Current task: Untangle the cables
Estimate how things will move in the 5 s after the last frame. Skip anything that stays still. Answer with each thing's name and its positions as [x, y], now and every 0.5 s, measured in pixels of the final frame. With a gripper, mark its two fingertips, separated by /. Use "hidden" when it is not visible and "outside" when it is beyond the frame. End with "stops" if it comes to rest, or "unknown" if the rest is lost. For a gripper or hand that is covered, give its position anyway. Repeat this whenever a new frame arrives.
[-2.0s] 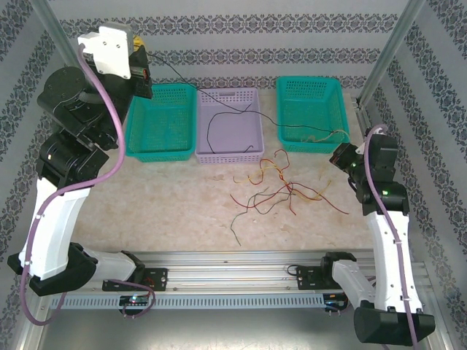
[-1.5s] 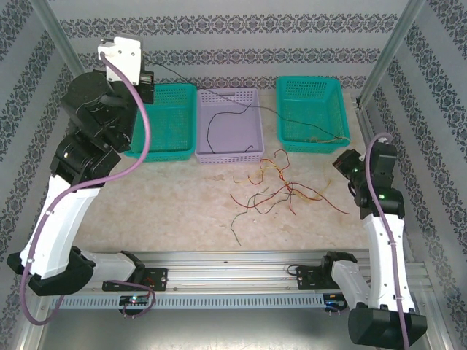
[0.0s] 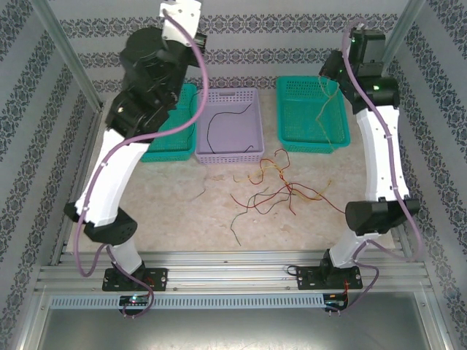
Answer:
black cable: [197, 133] [223, 118] [236, 118] [231, 118] [232, 125] [233, 133] [236, 132] stops
yellow cable: [325, 109] [315, 104] [303, 112] [297, 122] [301, 120] stops
robot's left gripper: [187, 13]/[187, 13] [223, 15]/[224, 16] [226, 9]/[226, 9] [223, 5]/[224, 5] [219, 20]/[219, 20] [227, 66]/[227, 66] [218, 104]/[238, 111] [206, 71]/[233, 74] [206, 112]/[232, 113] [191, 123]/[219, 124] [175, 137]/[204, 138]
robot's right gripper: [334, 61]/[334, 61] [322, 57]/[322, 57] [305, 100]/[305, 100] [285, 103]/[297, 107] [269, 113]/[283, 114] [255, 142]/[269, 139] [259, 160]/[274, 157] [261, 167]/[277, 165] [260, 169]/[277, 167] [241, 165]/[256, 164] [234, 156]/[245, 155]

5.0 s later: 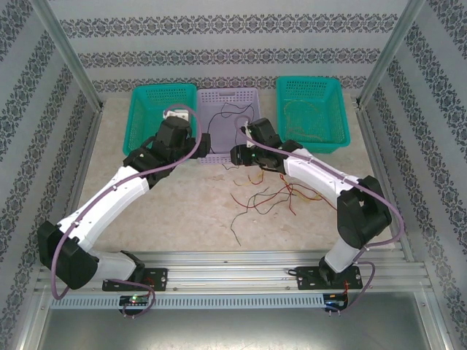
black cable: [237, 131] [237, 131] [237, 131] [235, 127] [231, 124] stops
red cable: [286, 179] [286, 179] [286, 179] [286, 179] [286, 179] [286, 179] [286, 179] [286, 179] [285, 179] [281, 174] [288, 167]
yellow cable: [269, 176] [269, 176] [269, 176] [269, 176] [269, 176] [269, 176] [269, 176] [269, 176] [267, 176] [260, 173] [246, 162]
long red cable: [290, 195] [290, 195] [290, 195] [290, 195] [290, 195] [290, 195] [290, 195] [290, 195] [290, 195] [288, 196] [278, 201]
black cable: [258, 208] [258, 208] [258, 208] [258, 208] [258, 208] [258, 208] [258, 208] [258, 208] [257, 208] [257, 206] [262, 195]
red cable: [273, 178] [273, 178] [273, 178] [273, 178] [273, 178] [273, 178] [273, 178] [273, 178] [272, 178] [265, 174] [254, 157]
yellow cable: [298, 187] [298, 187] [298, 187] [298, 187] [298, 187] [298, 187] [298, 187] [298, 187] [296, 186] [287, 182] [275, 171]
robot's left gripper: [175, 137]/[204, 138] [174, 147]/[203, 148] [173, 151]/[201, 152] [173, 151]/[201, 151] [174, 151]/[202, 152] [192, 157]/[218, 158] [225, 168]/[249, 171] [240, 171]/[259, 174] [249, 178]/[258, 180] [250, 175]/[250, 175] [220, 161]/[220, 161]
robot's right gripper: [234, 156]/[245, 155] [236, 165]/[246, 164] [236, 165]/[239, 165] [236, 146]/[236, 146] [226, 117]/[237, 117] [273, 148]/[287, 147] [287, 166]/[299, 168] [282, 161]/[291, 163] [282, 160]/[287, 162] [287, 158]/[287, 158] [322, 148]/[322, 148]

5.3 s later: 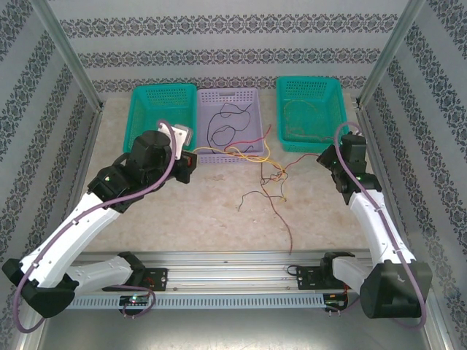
red cable: [292, 163] [314, 163] [287, 145] [225, 131] [173, 132] [171, 141] [170, 148] stops
yellow cable: [237, 155] [182, 150] [171, 158] [187, 169] [193, 175] [193, 175] [194, 174] [196, 172] [198, 169] [200, 165] [179, 145]
long red cable: [272, 204] [247, 184] [238, 180] [234, 181] [229, 183] stops
black cable: [265, 189] [227, 199] [192, 204] [188, 205] [190, 207] [190, 207] [190, 207] [190, 207] [191, 207] [192, 206] [223, 198]
red cable: [247, 146] [194, 150] [187, 164] [208, 177] [214, 185] [214, 186] [215, 185] [217, 182] [217, 178] [217, 174] [250, 174]
yellow cable: [268, 165] [203, 159] [189, 170] [209, 182] [215, 189] [216, 190] [217, 189] [219, 185] [221, 180] [222, 175] [254, 175]
robot's left gripper: [195, 156]/[195, 156] [152, 142]/[152, 142] [149, 147]/[149, 147] [164, 164]/[164, 164] [170, 171]/[170, 171] [172, 172]/[172, 172] [172, 172]/[172, 172] [177, 170]/[177, 170] [183, 165]/[183, 165] [184, 164]/[184, 164] [165, 151]/[166, 151]
robot's right gripper: [330, 152]/[330, 152] [351, 156]/[351, 156] [318, 136]/[318, 136] [221, 97]/[221, 97] [178, 114]/[178, 114] [180, 125]/[180, 125] [180, 114]/[193, 113] [218, 122]/[232, 117] [228, 180]/[241, 174] [232, 175]/[233, 174] [292, 169]/[292, 169]

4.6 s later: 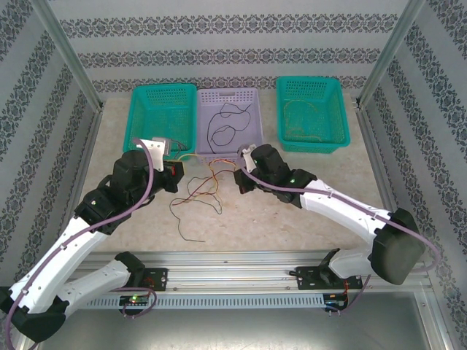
yellow cable: [201, 165] [173, 140] [207, 124] [292, 98] [315, 93] [303, 112] [294, 127] stops
black cable: [192, 206] [231, 196] [259, 199] [260, 201] [267, 201] [267, 201] [267, 201] [266, 200] [264, 199] [255, 197] [245, 194]
red cable: [217, 174] [258, 174] [271, 174] [271, 175] [281, 181] [280, 181] [279, 181] [274, 177] [270, 171] [266, 169] [262, 167]
yellow cable: [223, 174] [262, 175] [274, 176] [274, 175] [287, 179] [288, 179] [288, 179] [285, 173] [282, 169] [279, 169] [276, 168]
robot's left gripper: [182, 163]/[182, 163] [157, 143]/[157, 143] [165, 124]/[165, 124] [248, 86]/[249, 86] [286, 86]/[286, 86] [287, 107]/[300, 111] [286, 80]/[307, 89] [245, 118]/[263, 122] [256, 159]/[265, 163] [263, 163]/[267, 165] [266, 163]/[266, 163]
robot's right gripper: [236, 174]/[236, 174] [304, 180]/[304, 180] [307, 185]/[307, 185] [301, 186]/[301, 186] [300, 189]/[300, 189] [299, 190]/[299, 190] [303, 187]/[303, 187] [302, 179]/[302, 179] [297, 175]/[297, 175] stops

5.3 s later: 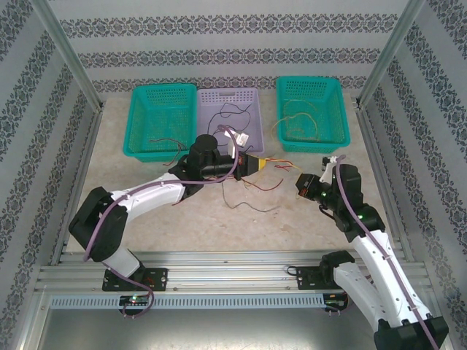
black cable: [239, 192] [240, 193] [241, 194] [243, 195] [245, 198] [245, 198] [282, 196] [280, 200] [263, 205] [257, 206] [264, 204]
red cable: [259, 166] [259, 162] [259, 158] [260, 155] [261, 153] [261, 152] [292, 159] [287, 174] [258, 173] [257, 168] [262, 163]
yellow cable: [274, 168] [273, 162] [273, 156] [273, 153] [276, 151] [276, 149] [296, 147] [296, 162] [264, 162] [264, 158] [270, 152]
robot's left gripper: [264, 161]/[264, 161] [261, 165]/[261, 165] [263, 157]/[263, 157] [262, 149]/[262, 149] [261, 152]/[261, 152] [258, 149]/[258, 149] [222, 148]/[222, 148] [211, 149]/[212, 149] [243, 168]/[251, 170] [253, 179]/[258, 181] [248, 192]/[252, 195]
robot's right gripper: [298, 178]/[298, 178] [291, 166]/[300, 169] [262, 181]/[269, 182] [245, 188]/[253, 188] [248, 176]/[253, 177] [248, 174]/[248, 174] [298, 175]/[298, 175] [291, 184]/[291, 184] [265, 187]/[265, 187] [260, 184]/[260, 184] [266, 180]/[266, 180]

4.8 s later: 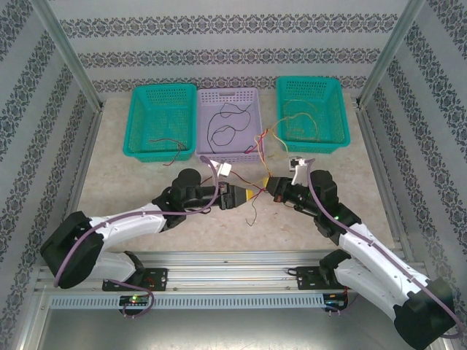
long red cable: [228, 184] [228, 184] [228, 184] [227, 184] [227, 185] [226, 186] [224, 188] [222, 190] stops
black cable: [264, 204] [264, 204] [264, 204] [263, 205] [261, 206] [260, 206] [255, 208] [233, 200] [211, 192] [205, 188] [194, 179]
red cable: [262, 163] [262, 163] [263, 163] [256, 171] [249, 179] [242, 187] [240, 186] [237, 171] [233, 155] [240, 158] [237, 159]
yellow cable: [270, 152] [270, 152] [271, 152] [263, 163] [255, 174] [247, 186] [250, 187] [265, 175] [281, 163] [303, 160] [317, 155]
robot's left gripper: [248, 191]/[253, 193] [251, 197]/[254, 199] [247, 201]/[252, 204] [252, 200]/[252, 200] [244, 195]/[244, 195] [235, 194]/[235, 194] [235, 198]/[235, 198] [234, 197]/[234, 197] [187, 163]/[187, 163] [172, 162]/[172, 162] [156, 157]/[156, 157]
robot's right gripper: [264, 179]/[264, 179] [267, 179]/[267, 179] [266, 179]/[266, 179] [264, 181]/[264, 181] [266, 173]/[276, 173] [251, 186]/[261, 186] [244, 190]/[253, 190] [246, 189]/[246, 189] [306, 169]/[306, 169] [342, 171]/[342, 171] [357, 163]/[357, 163]

